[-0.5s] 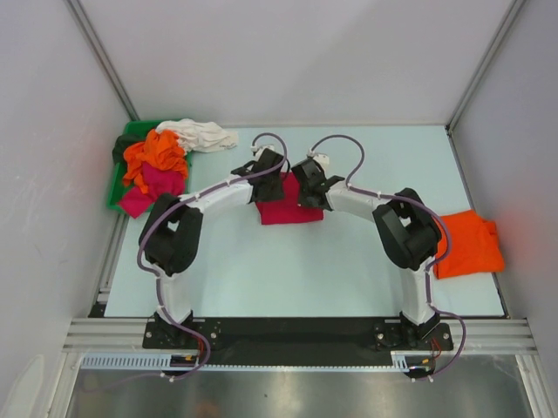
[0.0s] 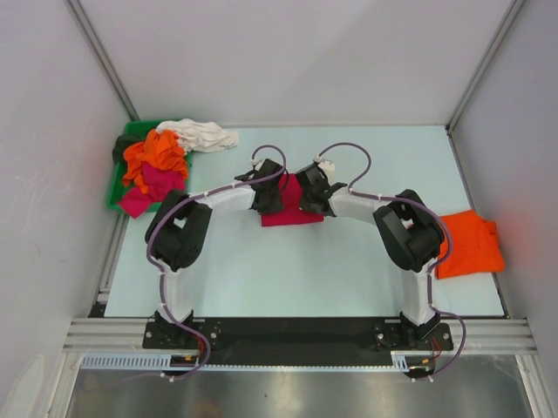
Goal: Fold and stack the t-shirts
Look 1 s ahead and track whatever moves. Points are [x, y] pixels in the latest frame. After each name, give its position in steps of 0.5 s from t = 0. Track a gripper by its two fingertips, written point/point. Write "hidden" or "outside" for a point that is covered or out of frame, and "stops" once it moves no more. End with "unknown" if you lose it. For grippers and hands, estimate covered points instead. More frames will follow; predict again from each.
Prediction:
robot's left gripper: [273, 212]/[279, 211] [268, 197]/[278, 196] [238, 221]/[249, 221]
robot's right gripper: [306, 207]/[306, 207] [312, 191]/[319, 191] [317, 204]/[342, 204]

